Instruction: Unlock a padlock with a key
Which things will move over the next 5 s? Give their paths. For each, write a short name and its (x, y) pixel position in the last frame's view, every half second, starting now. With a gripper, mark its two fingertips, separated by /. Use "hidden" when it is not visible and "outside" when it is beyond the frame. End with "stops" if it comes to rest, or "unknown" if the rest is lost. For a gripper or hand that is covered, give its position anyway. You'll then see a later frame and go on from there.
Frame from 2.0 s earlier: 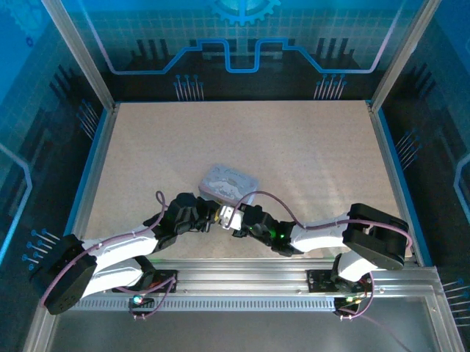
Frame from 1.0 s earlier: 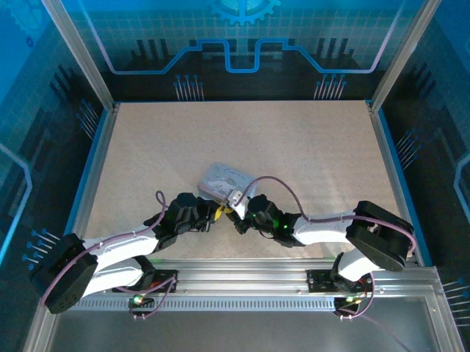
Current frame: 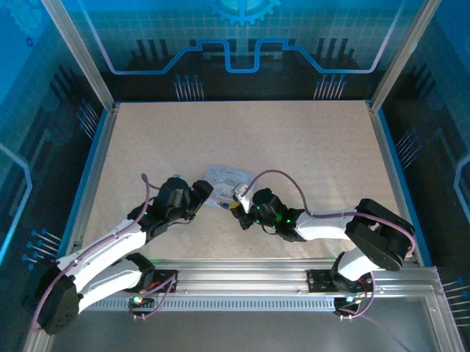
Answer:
light blue cartoon tin box: (228, 187) (231, 185) (234, 184) (241, 184) (250, 185) (249, 188) (243, 190) (243, 190) (242, 188) stops
small blue padlock: (225, 205) (227, 204) (229, 203) (236, 204) (250, 206) (256, 206) (253, 207) (253, 207) (253, 202) stops
robot's left gripper: (199, 201)/(209, 187) (189, 194)/(207, 181) (202, 191)/(214, 182) (214, 187)/(222, 182) (223, 194)/(229, 187) (227, 203)/(233, 195) (210, 215)/(225, 203) (201, 209)/(216, 197) (211, 206)/(225, 196) (215, 205)/(229, 196) (216, 205)/(229, 196)
robot's right gripper: (233, 204)/(233, 204) (234, 203)/(234, 203) (234, 203)/(235, 203) (242, 206)/(242, 206) (260, 208)/(260, 208) (266, 207)/(266, 207) (261, 209)/(266, 207) (260, 205)/(267, 203) (258, 199)/(263, 197) (260, 196)/(266, 194) (260, 201)/(267, 197)

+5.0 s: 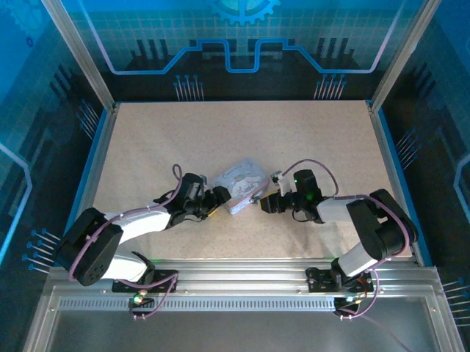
robot's left gripper: (216, 205)/(229, 196) (216, 205)/(229, 196) (216, 205)/(229, 195) (216, 205)/(230, 195) (218, 206)/(231, 197) (218, 209)/(232, 201) (217, 210)/(231, 201) (217, 210)/(231, 201) (217, 210)/(231, 201) (217, 210)/(231, 201) (218, 213)/(232, 205)
robot's right gripper: (260, 200)/(267, 197) (258, 201)/(265, 197) (255, 202)/(261, 198) (258, 204)/(261, 202) (261, 202)/(262, 202) (260, 204)/(263, 202) (263, 209)/(268, 207) (261, 206)/(265, 204) (263, 209)/(266, 207) (262, 207)/(263, 207) (262, 207)/(262, 207)

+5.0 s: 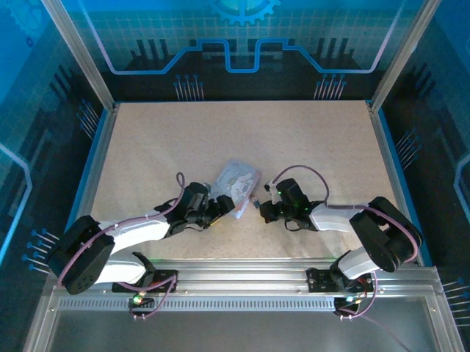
light blue cartoon tin box: (236, 188) (233, 189) (229, 190) (226, 190) (226, 190) (217, 182) (217, 179) (216, 176) stops
small blue padlock: (256, 202) (254, 201) (252, 198) (250, 192) (250, 191) (273, 185) (276, 185) (279, 185) stops
robot's left gripper: (219, 214)/(233, 205) (220, 215)/(234, 206) (222, 215)/(236, 206) (223, 214)/(237, 205) (221, 215)/(236, 205) (204, 208)/(219, 197) (196, 195)/(211, 183) (195, 190)/(211, 177) (176, 177)/(193, 164) (141, 180)/(164, 168) (136, 177)/(162, 170)
robot's right gripper: (262, 207)/(262, 207) (259, 205)/(259, 205) (256, 202)/(257, 202) (253, 197)/(254, 197) (255, 195)/(255, 195) (278, 189)/(278, 189) (286, 186)/(286, 186) (284, 188)/(287, 189) (291, 174)/(302, 177) (314, 170)/(337, 177) (315, 168)/(339, 172)

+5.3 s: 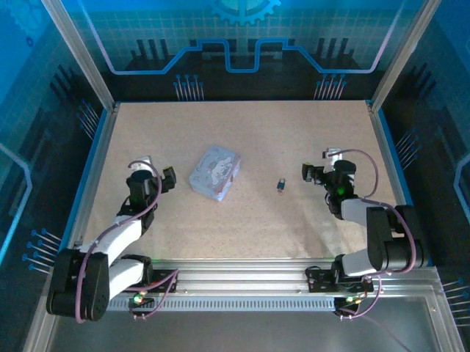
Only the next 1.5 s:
robot's left gripper: (138, 174)/(164, 168) (144, 167)/(170, 164) (149, 162)/(173, 160) (150, 162)/(174, 161)

